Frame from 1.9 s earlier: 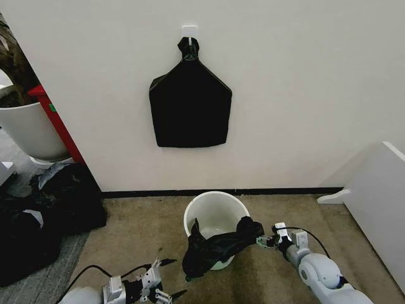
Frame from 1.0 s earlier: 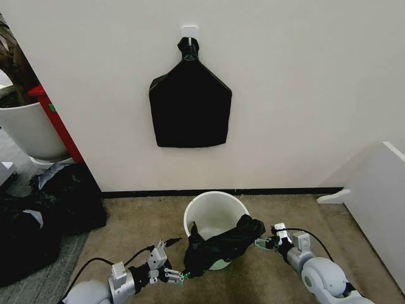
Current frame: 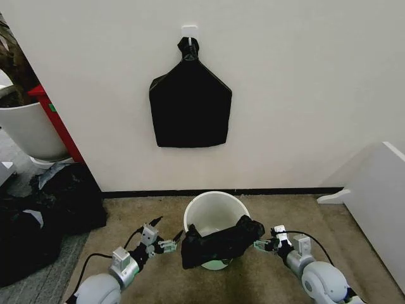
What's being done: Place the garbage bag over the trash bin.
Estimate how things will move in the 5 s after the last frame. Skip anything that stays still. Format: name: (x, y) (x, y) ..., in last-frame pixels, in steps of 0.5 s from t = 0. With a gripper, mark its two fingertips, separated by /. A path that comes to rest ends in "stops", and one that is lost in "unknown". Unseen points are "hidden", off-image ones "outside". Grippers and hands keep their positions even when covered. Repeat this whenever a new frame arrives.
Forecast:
black garbage bag: (220, 243) (220, 243) (220, 243) (220, 243) (220, 243) (220, 243) (218, 243) (217, 242) (216, 237) stops
robot's left gripper: (162, 218)/(181, 230) (168, 232)/(187, 250) (174, 247)/(189, 271) (182, 250)/(196, 275) (185, 248)/(201, 271) (181, 242)/(200, 262) (178, 232)/(198, 252) (171, 215)/(193, 231) (166, 201)/(188, 214) stops
robot's right gripper: (271, 230)/(251, 234) (270, 229)/(251, 233) (270, 230)/(250, 234) (267, 230)/(248, 234) (267, 231)/(248, 235) (267, 232)/(247, 236) (269, 232)/(250, 236) (270, 230)/(251, 234) (273, 226)/(253, 230) (275, 222)/(255, 228) (269, 226)/(254, 242)

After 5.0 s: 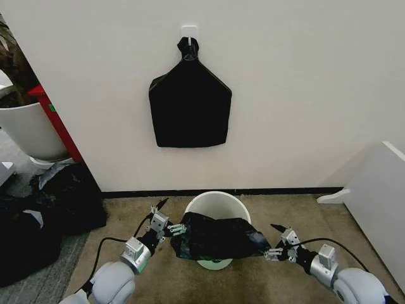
black garbage bag: (218, 237) (218, 237) (216, 237) (214, 236) (214, 237) (213, 236) (212, 232) stops
robot's left gripper: (168, 200)/(189, 213) (168, 200)/(189, 213) (167, 199)/(187, 212) (166, 198)/(187, 210) (167, 197)/(188, 210) (167, 198)/(187, 210) (163, 192)/(183, 204) (163, 192)/(184, 204) (164, 193)/(184, 205) (161, 191)/(181, 203) (161, 190)/(181, 202)
robot's right gripper: (269, 226)/(254, 242) (264, 231)/(255, 247) (264, 227)/(254, 236) (257, 224)/(241, 229) (263, 226)/(245, 232) (268, 230)/(249, 235) (278, 221)/(258, 225) (269, 226)/(250, 229) (270, 229)/(251, 233) (281, 226)/(261, 228) (280, 225)/(260, 227)

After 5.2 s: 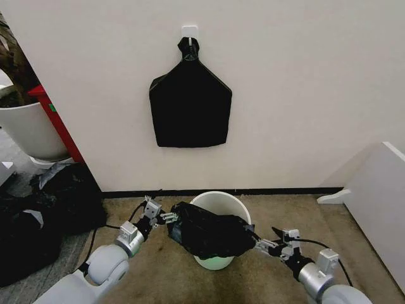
robot's left gripper: (161, 191)/(181, 203) (163, 192)/(183, 204) (163, 193)/(183, 205) (160, 192)/(179, 204) (158, 197)/(176, 208) (160, 201)/(178, 213) (158, 207)/(176, 220) (164, 211)/(183, 226) (141, 201)/(166, 209) (106, 216)/(136, 218) (97, 219)/(127, 218)
robot's right gripper: (270, 227)/(250, 230) (268, 231)/(247, 233) (278, 229)/(256, 229) (282, 226)/(261, 226) (284, 227)/(264, 226) (283, 231)/(263, 230) (280, 231)/(261, 232) (282, 231)/(262, 234) (291, 195)/(270, 199) (276, 170)/(257, 175) (251, 177)/(237, 187)

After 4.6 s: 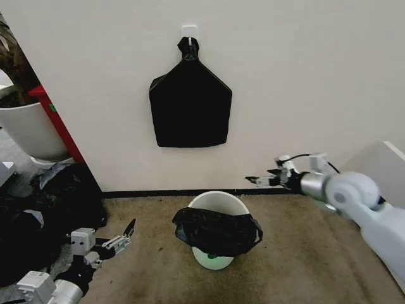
black garbage bag: (216, 232) (216, 232) (216, 232) (215, 231) (216, 232) (217, 226) (218, 213) (215, 221) (211, 228) (209, 231) (210, 233)
white trash bin: (218, 229) (218, 229) (218, 229) (216, 229) (217, 229) (221, 223) (227, 215) (227, 225) (225, 232) (223, 234) (223, 235)
robot's left gripper: (104, 217)/(134, 219) (94, 217)/(125, 216) (97, 209)/(128, 208) (95, 203)/(126, 203) (95, 203)/(126, 202) (99, 200)/(130, 200) (101, 195)/(131, 196) (105, 196)/(135, 197) (104, 199)/(135, 200) (107, 201)/(138, 201) (108, 200)/(139, 201)
robot's right gripper: (271, 170)/(253, 175) (246, 181)/(234, 193) (233, 192)/(222, 205) (224, 199)/(218, 206) (220, 204)/(220, 204) (233, 192)/(233, 192) (246, 198)/(246, 198) (261, 227)/(261, 227) (248, 237)/(248, 237) stops

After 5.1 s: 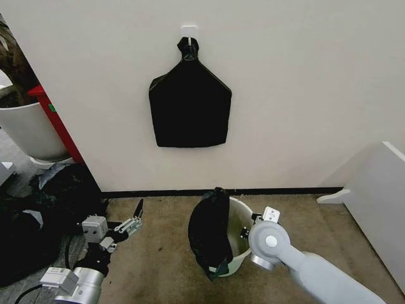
robot's left gripper: (108, 200)/(139, 201) (110, 197)/(140, 198) (140, 201)/(167, 206) (144, 191)/(170, 197) (172, 204)/(196, 212) (180, 208)/(203, 215) (186, 216)/(208, 223) (191, 220)/(213, 227) (194, 222)/(216, 228) (190, 221)/(212, 226) (188, 222)/(211, 225)
robot's right gripper: (252, 237)/(247, 234) (263, 231)/(244, 223) (284, 210)/(259, 201) (311, 214)/(283, 208) (324, 219)/(293, 209) (324, 223)/(294, 212) (320, 225)/(292, 213) (318, 225)/(290, 214) (316, 225)/(289, 213) (315, 223)/(288, 212) (312, 223)/(285, 212)

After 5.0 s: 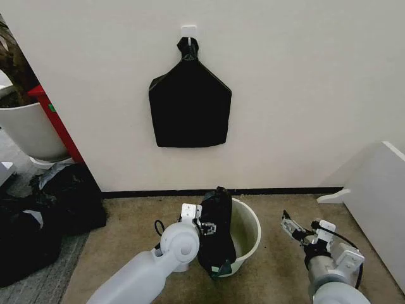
black garbage bag: (213, 233) (211, 231) (216, 233) (216, 240) (211, 234) (203, 216) (199, 206) (199, 203) (197, 200) (199, 202) (204, 203)
white trash bin: (227, 236) (224, 235) (228, 237) (233, 242) (227, 234) (220, 212) (217, 202) (217, 197) (216, 193) (216, 197) (223, 198)
robot's left gripper: (188, 222)/(211, 225) (187, 224)/(209, 225) (196, 230)/(212, 232) (201, 236)/(205, 236) (195, 224)/(195, 224) (189, 211)/(189, 211) (187, 203)/(188, 203) (189, 201)/(189, 201) (187, 195)/(187, 195) (188, 198)/(188, 198) (191, 196)/(191, 196)
robot's right gripper: (312, 223)/(285, 212) (309, 224)/(284, 212) (310, 222)/(284, 209) (311, 221)/(286, 209) (313, 218)/(287, 205) (291, 200)/(265, 191) (251, 197)/(227, 197) (249, 189)/(225, 192) (263, 195)/(239, 194) (251, 180)/(227, 182) (221, 194)/(199, 191)

